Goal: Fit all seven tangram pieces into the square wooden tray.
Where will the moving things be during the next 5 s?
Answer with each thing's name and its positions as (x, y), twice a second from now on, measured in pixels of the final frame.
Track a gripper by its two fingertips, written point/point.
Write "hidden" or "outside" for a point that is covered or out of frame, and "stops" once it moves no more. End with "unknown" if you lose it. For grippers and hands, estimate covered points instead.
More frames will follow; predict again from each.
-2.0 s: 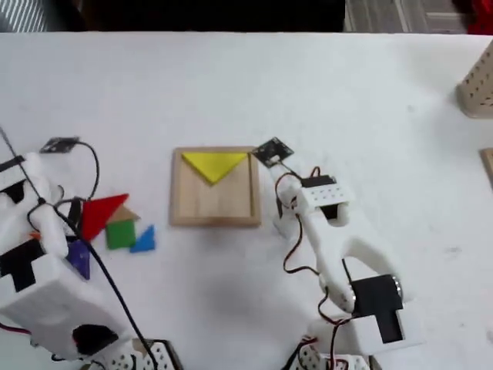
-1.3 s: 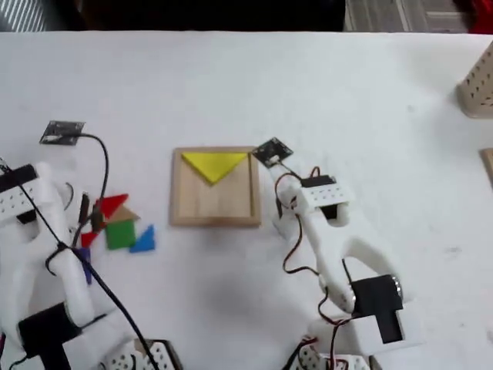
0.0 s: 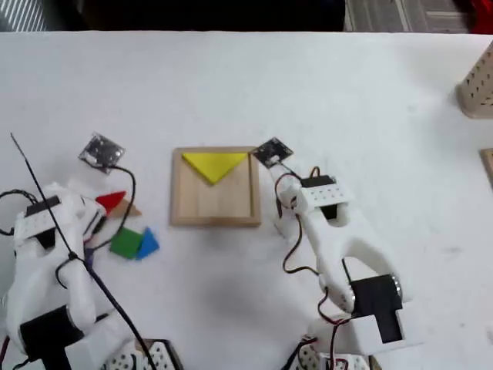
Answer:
large red triangle: (96, 210) (91, 203) (89, 201) (82, 197) (73, 191) (73, 191) (73, 191) (76, 191) (81, 192) (84, 192) (85, 192)
orange parallelogram: hidden (48, 247) (47, 246) (44, 242) (40, 237) (39, 234) (37, 231) stops
left gripper: (97, 230)/(79, 215) (103, 215)/(75, 201) (103, 209)/(72, 196) (96, 203)/(65, 193) (85, 194)/(54, 190) (94, 202)/(54, 192) (96, 200)/(55, 189) (97, 199)/(59, 189) (98, 199)/(63, 191) (99, 198)/(67, 192) (99, 192)/(72, 189)

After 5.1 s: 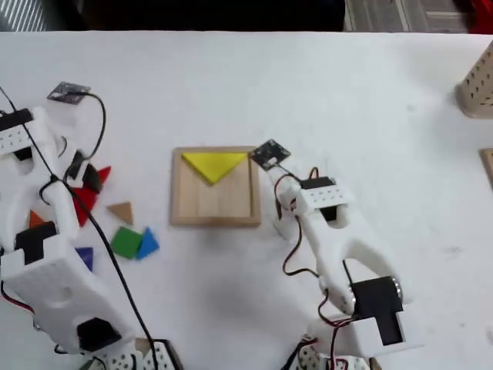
large red triangle: (85, 192) (85, 192) (85, 192) (85, 192) (71, 201) (61, 208) (59, 215) (59, 216) (57, 220) (55, 226) hidden
purple triangle: (81, 260) (81, 260) (81, 260) (81, 260) (81, 260) (81, 260) (80, 260) (79, 261) (79, 263) (78, 268) (78, 269)
orange parallelogram: (37, 230) (37, 231) (39, 232) (39, 232) (39, 232) (34, 231) hidden hidden hidden (25, 242) hidden
left gripper: (99, 190)/(72, 189) (108, 192)/(74, 189) (115, 191)/(78, 188) (117, 195)/(79, 191) (94, 195)/(75, 191) (75, 194)/(54, 197) (72, 212)/(41, 212) (80, 220)/(40, 217) (84, 219)/(42, 218) (65, 217)/(41, 218) (43, 226)/(29, 226)

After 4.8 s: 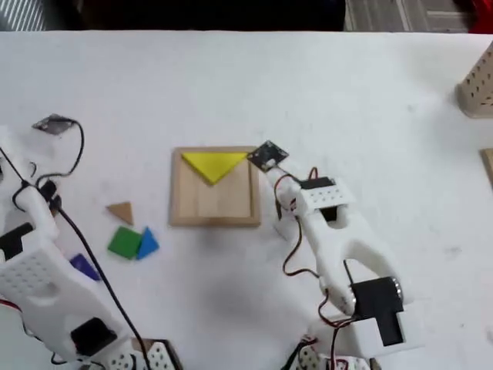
large red triangle: hidden hidden (39, 252) (40, 253) (44, 255) (48, 258) (47, 264) (42, 271) stops
left gripper: (54, 214)/(39, 216) (27, 243)/(14, 242) (19, 257)/(4, 255) (35, 255)/(13, 251) (45, 261)/(20, 253) (55, 267)/(26, 255) (55, 275)/(30, 261) (55, 276)/(27, 264) (55, 284)/(20, 268) (52, 289)/(18, 272) (51, 288)/(20, 271)

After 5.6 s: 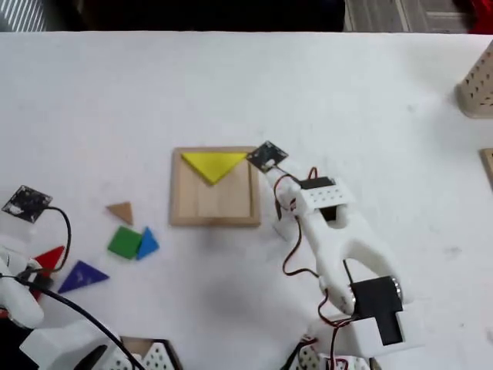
large red triangle: (41, 269) (37, 266) stops
left gripper: (49, 285)/(22, 270) (44, 279)/(18, 266) (40, 275)/(14, 262) (42, 275)/(14, 262) (42, 274)/(16, 261) (42, 274)/(16, 260) (42, 274)/(16, 260) (42, 275)/(16, 260) (45, 276)/(16, 260) stops

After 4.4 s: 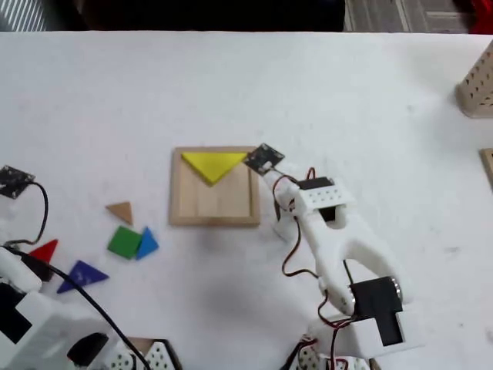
large red triangle: (35, 263) (35, 263) (35, 263) (33, 263) (32, 264) (32, 264) (35, 268) (38, 267) (38, 267) (37, 268) (32, 273)
left gripper: (50, 277)/(16, 260) (47, 279)/(18, 261) (44, 278)/(19, 261) (45, 277)/(16, 261) (52, 276)/(15, 261) (62, 274)/(16, 262) (61, 272)/(20, 266) (58, 270)/(21, 263) (57, 269)/(21, 263) (56, 269)/(21, 263) (50, 270)/(19, 267)

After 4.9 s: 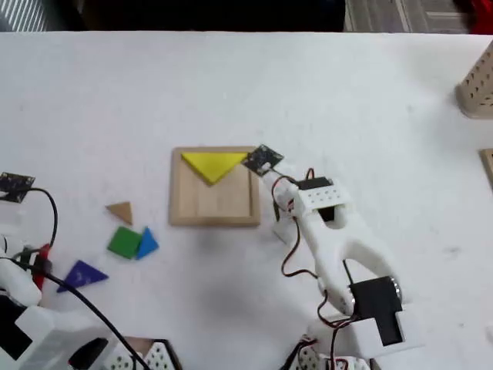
large red triangle: (33, 272) (26, 275) (20, 279) (17, 280) (17, 280) (18, 258) (15, 251) (11, 249) (12, 249) (14, 248) (29, 247)
left gripper: (51, 267)/(21, 265) (45, 280)/(13, 273) (39, 293)/(5, 280) (33, 294)/(2, 283) (32, 291)/(2, 282) (24, 281)/(5, 274) (22, 273)/(4, 263) (22, 264)/(1, 252) (24, 263)/(0, 249) (26, 262)/(0, 248) (44, 258)/(10, 245)

